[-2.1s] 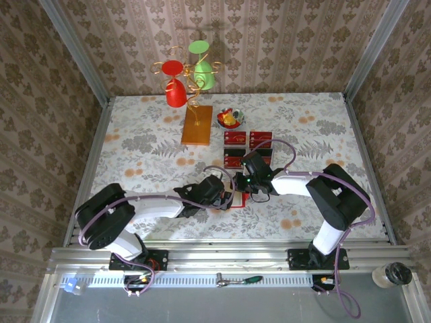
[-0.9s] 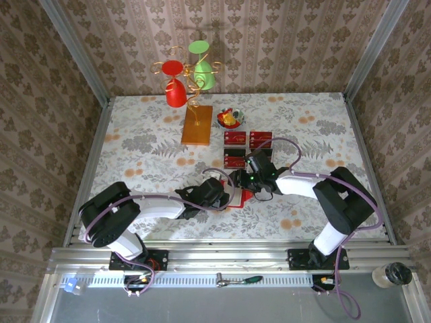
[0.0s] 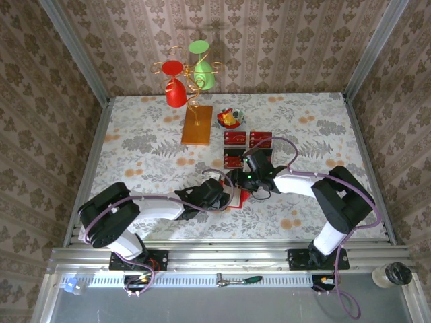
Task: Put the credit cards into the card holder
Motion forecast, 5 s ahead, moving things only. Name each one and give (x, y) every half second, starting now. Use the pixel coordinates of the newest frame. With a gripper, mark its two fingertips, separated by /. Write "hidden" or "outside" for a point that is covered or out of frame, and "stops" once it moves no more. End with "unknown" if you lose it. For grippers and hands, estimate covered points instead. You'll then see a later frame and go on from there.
robot's left gripper: (206, 191)/(224, 196) (195, 184)/(218, 187) (178, 185)/(201, 186) (175, 189)/(198, 189) (176, 191)/(199, 192) (177, 191)/(199, 192) (182, 188)/(205, 190) (183, 189)/(205, 191) (180, 191)/(203, 192) (179, 192)/(202, 193) (187, 177)/(210, 179)
robot's right gripper: (225, 182)/(235, 185) (217, 180)/(230, 184) (203, 181)/(217, 184) (203, 182)/(216, 186) (211, 187)/(219, 189) (216, 188)/(216, 188) (214, 188)/(215, 188) (220, 181)/(222, 182) (238, 183)/(248, 184) (247, 191)/(251, 192) (249, 191)/(250, 191)

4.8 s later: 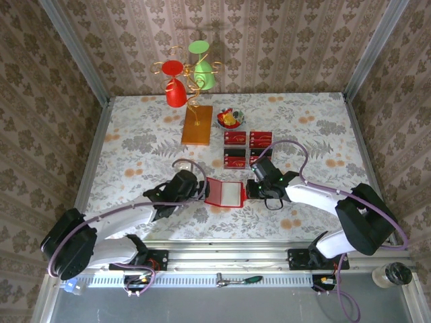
robot's left gripper: (181, 184)/(204, 184) (194, 181)/(217, 185) (187, 193)/(209, 196) stops
robot's right gripper: (249, 191)/(250, 191) (252, 192)/(252, 192) (254, 196)/(255, 196) (249, 171)/(265, 172) (240, 161)/(253, 157) (231, 163)/(241, 156) (232, 162)/(240, 155) (236, 159)/(238, 157) (235, 158)/(235, 158) (232, 157)/(232, 157) (231, 158)/(231, 158)

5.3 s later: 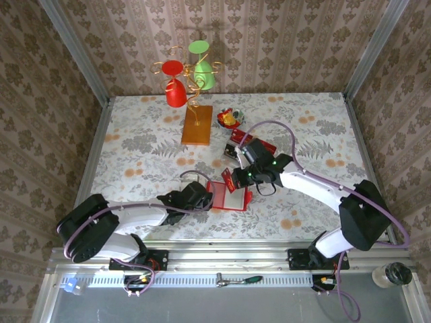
red VIP credit card: (228, 180) (226, 185) (223, 189) (225, 187) (229, 187) (232, 188) (230, 186) (230, 188) (230, 189) stops
robot's right gripper: (233, 180)/(233, 180) (228, 184)/(228, 184) (228, 189)/(228, 189) (228, 189)/(228, 189) (235, 184)/(235, 184) (238, 188)/(238, 188) (234, 189)/(234, 189) (235, 191)/(235, 191) (235, 192)/(235, 192) stops

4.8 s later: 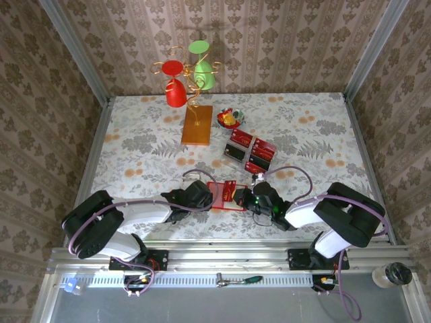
red VIP credit card: (229, 191) (230, 194) (231, 195) (230, 195) (230, 196) (229, 196) (224, 196) (224, 196) (223, 196) (218, 195) (215, 194)
robot's right gripper: (234, 193)/(234, 193) (235, 196)/(235, 196) (237, 198)/(237, 198) (235, 199)/(235, 199) (235, 200)/(235, 200) (234, 200)/(234, 200) (229, 199)/(229, 199) (232, 193)/(236, 194) (228, 196)/(228, 196) (221, 196)/(221, 196) (222, 193)/(222, 193)

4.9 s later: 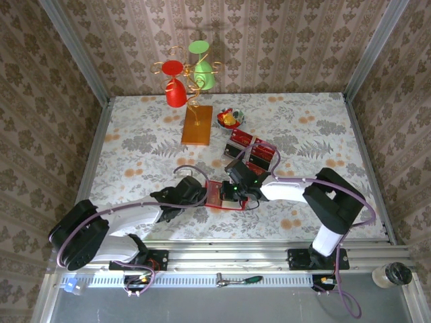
robot's left gripper: (177, 191)/(201, 191) (176, 195)/(199, 196) (176, 195)/(200, 195) (176, 195)/(200, 195) (176, 195)/(199, 195) (176, 195)/(199, 195) (175, 195)/(198, 196) (173, 194)/(196, 194) (189, 179)/(213, 181) (198, 185)/(221, 188) (201, 187)/(223, 191)
robot's right gripper: (221, 195)/(221, 195) (224, 192)/(224, 192) (223, 193)/(223, 193) (219, 192)/(219, 192) (220, 189)/(220, 189) (221, 196)/(221, 196) (220, 198)/(220, 198) (224, 186)/(225, 187) (237, 184)/(237, 184) (237, 189)/(238, 189) (233, 189)/(233, 189)

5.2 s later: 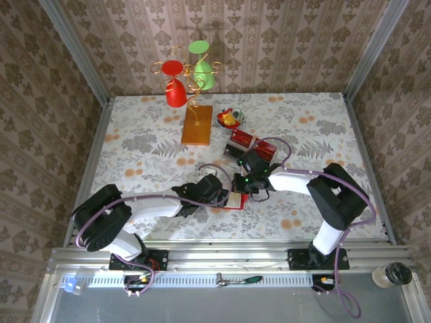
robot's left gripper: (200, 189)/(223, 193) (199, 192)/(221, 196) (199, 192)/(220, 196) (199, 192)/(220, 196) (188, 186)/(211, 188) (175, 186)/(198, 186) (175, 188)/(198, 188) (177, 190)/(200, 191) (181, 188)/(204, 189) (185, 188)/(208, 190) (185, 188)/(208, 190)
robot's right gripper: (233, 189)/(233, 189) (232, 189)/(233, 189) (228, 183)/(238, 185) (225, 184)/(234, 187) (213, 183)/(224, 185) (202, 187)/(214, 190) (203, 185)/(214, 188) (215, 190)/(216, 191) (231, 171)/(239, 172) (252, 162)/(262, 160) (253, 164)/(260, 161)

